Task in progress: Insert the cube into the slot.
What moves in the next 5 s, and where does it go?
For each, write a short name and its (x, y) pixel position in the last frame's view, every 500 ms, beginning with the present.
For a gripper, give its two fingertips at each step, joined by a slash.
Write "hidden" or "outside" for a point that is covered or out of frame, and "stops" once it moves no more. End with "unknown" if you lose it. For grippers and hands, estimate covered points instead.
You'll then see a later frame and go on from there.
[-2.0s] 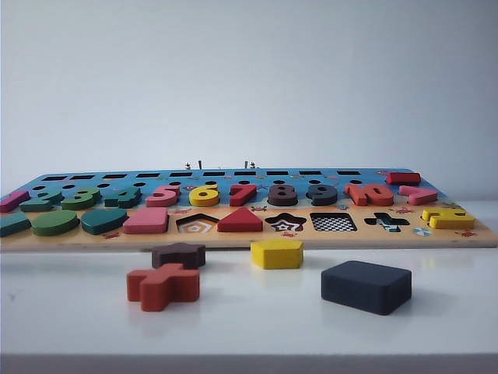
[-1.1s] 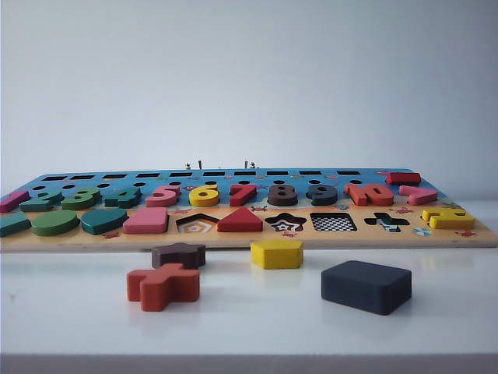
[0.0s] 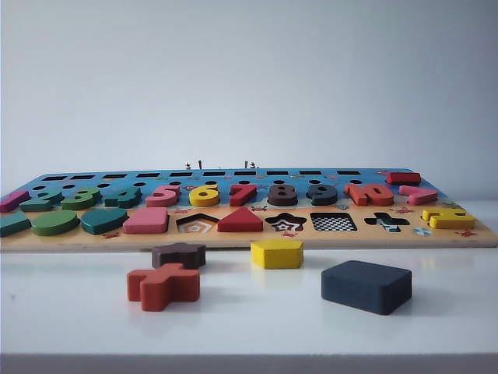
dark blue square block: (366, 286) (366, 286) (366, 286) (366, 286) (366, 286) (366, 286) (367, 286) (367, 286) (364, 277) (313, 164) (313, 157)
robot's left gripper: (6, 46)/(6, 46) (42, 2)/(42, 2) outside outside stops
robot's right gripper: outside (395, 80)/(396, 80) (352, 126)/(352, 127) (314, 137)/(372, 173) (313, 221)/(375, 236) (315, 309)/(371, 290) (321, 315)/(360, 300) (334, 315)/(364, 303) (337, 310)/(364, 297) (291, 184)/(308, 179) (320, 173)/(316, 161)

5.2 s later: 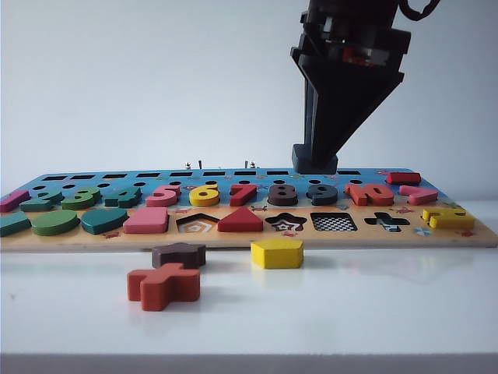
dark blue square block: (315, 159) (322, 193) (340, 209) (336, 210) (335, 217) stops
robot's right gripper: (310, 181)/(306, 167) (316, 214)/(311, 200) (337, 233)/(330, 217) (332, 230)/(326, 214) (330, 244)/(325, 227) (326, 251)/(319, 226) (339, 200)/(339, 174) (328, 109)/(357, 100) (352, 70)/(390, 73) (436, 87)/(480, 90) outside

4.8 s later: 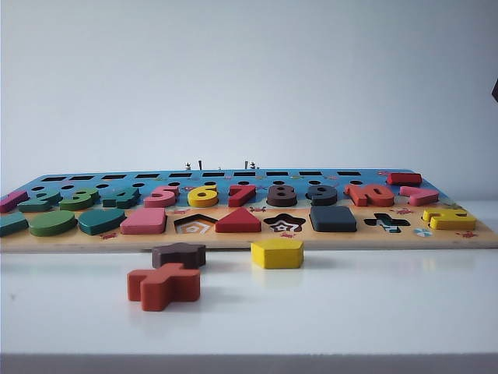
robot's left gripper: outside (65, 8)/(65, 8) (71, 10)/(71, 10) (57, 8)/(57, 8) (8, 70)/(8, 70) outside outside outside outside outside outside
robot's right gripper: (495, 99)/outside outside outside outside outside outside outside outside outside outside outside

